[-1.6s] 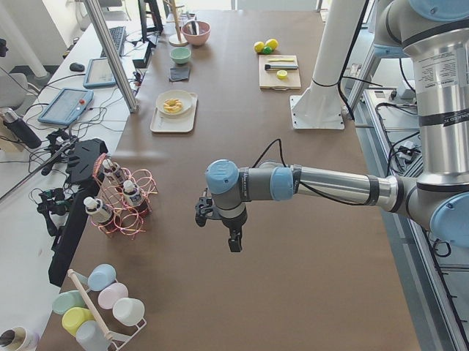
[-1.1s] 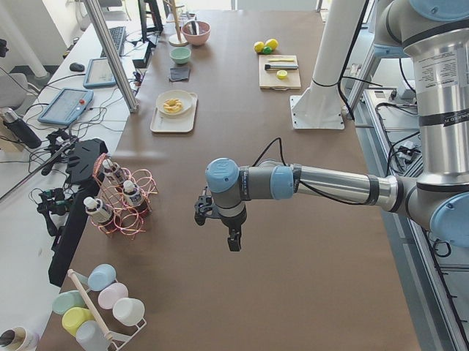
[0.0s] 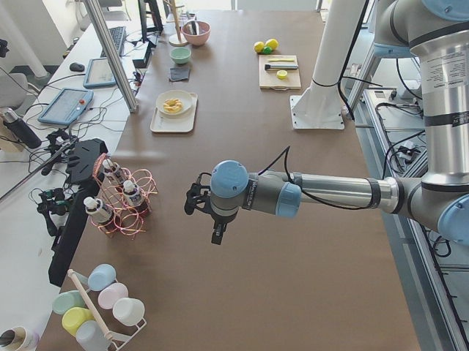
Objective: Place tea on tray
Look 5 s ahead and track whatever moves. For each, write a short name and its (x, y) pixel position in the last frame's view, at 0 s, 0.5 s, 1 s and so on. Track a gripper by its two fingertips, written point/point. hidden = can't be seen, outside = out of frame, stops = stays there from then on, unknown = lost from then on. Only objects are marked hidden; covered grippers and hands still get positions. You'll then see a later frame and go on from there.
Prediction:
tea bottle with white cap: (136, 199) (136, 199) (136, 199) (136, 199) (136, 199) (136, 199) (136, 199) (136, 199) (132, 194) (137, 177) (148, 150)
robot's left gripper: (217, 237)/(224, 212) (189, 215)/(200, 191) (150, 193)/(164, 171) (124, 187)/(137, 168) (118, 188)/(130, 170) (119, 191)/(130, 174) (121, 194)/(130, 179) (123, 193)/(131, 180) (123, 186)/(128, 180) (116, 174)/(120, 167) (122, 145)/(126, 138)

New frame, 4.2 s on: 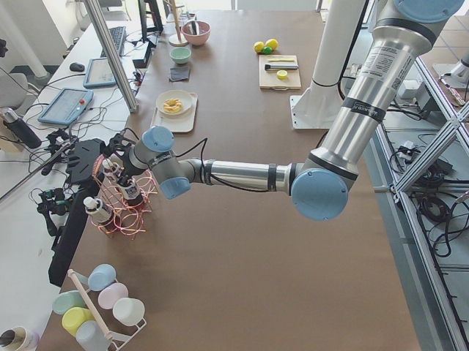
tea bottle with white cap: (130, 192) (142, 165) (153, 138) (180, 122) (208, 106) (224, 98) (229, 97) (234, 96) stops
robot's left gripper: (119, 182)/(124, 175) (116, 164)/(120, 157) (134, 127)/(139, 120) (176, 97)/(182, 92) (202, 85)/(207, 81) (225, 82)/(229, 79) (236, 80)/(240, 77) (233, 80)/(237, 77) stops
robot's right gripper: outside outside outside outside outside (226, 4)/(218, 0) stops

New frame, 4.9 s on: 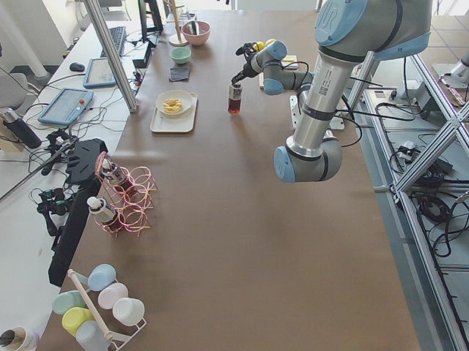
robot's left gripper: (232, 83)/(236, 80) (233, 84)/(237, 81) (233, 83)/(239, 79) (222, 80)/(234, 71) (205, 101)/(216, 87) (199, 168)/(210, 150) (203, 220)/(215, 199) (212, 256)/(221, 232) (214, 263)/(223, 238) stops
robot's right gripper: (226, 5)/(217, 1) (226, 5)/(217, 1) (226, 5)/(217, 2) (224, 6)/(215, 3) (218, 15)/(210, 12) (219, 38)/(210, 34) (236, 63)/(226, 57) (246, 75)/(236, 67) (241, 81)/(233, 72) (240, 85)/(232, 75) (238, 88)/(231, 79)

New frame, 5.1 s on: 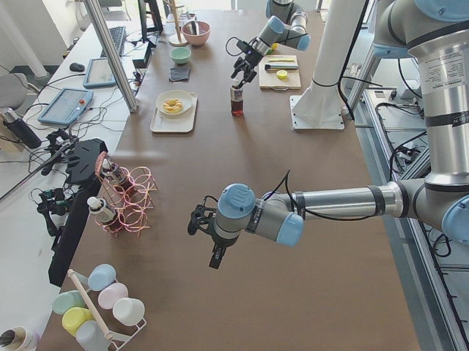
tea bottle with white cap: (237, 99) (233, 96) (229, 94) (223, 93) (199, 98) (184, 102) (178, 107) (174, 110) stops
robot's right gripper: (237, 88)/(231, 80) (234, 86)/(231, 83) (229, 81)/(226, 78) (212, 78)/(210, 75) (190, 85)/(189, 81) (175, 87)/(175, 83) (167, 94)/(167, 89) (165, 96)/(165, 92) (165, 96)/(165, 85) (170, 78)/(170, 68) (197, 44)/(198, 36)

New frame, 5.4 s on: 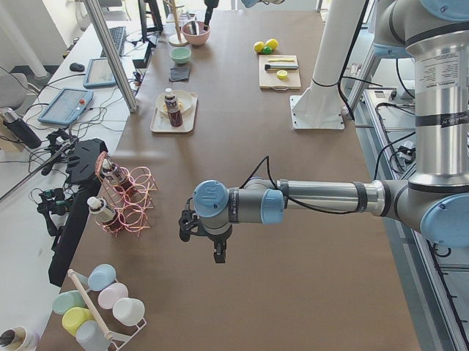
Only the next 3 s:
robot's left gripper: (222, 257)/(224, 230) (222, 255)/(224, 228) (223, 255)/(225, 228) (225, 257)/(227, 230) (229, 259)/(230, 232) stops
robot's right gripper: (206, 28)/(208, 19) (222, 10)/(221, 1) (237, 12)/(236, 4) (241, 12)/(241, 5) (240, 9)/(240, 2) (239, 3)/outside (239, 2)/outside

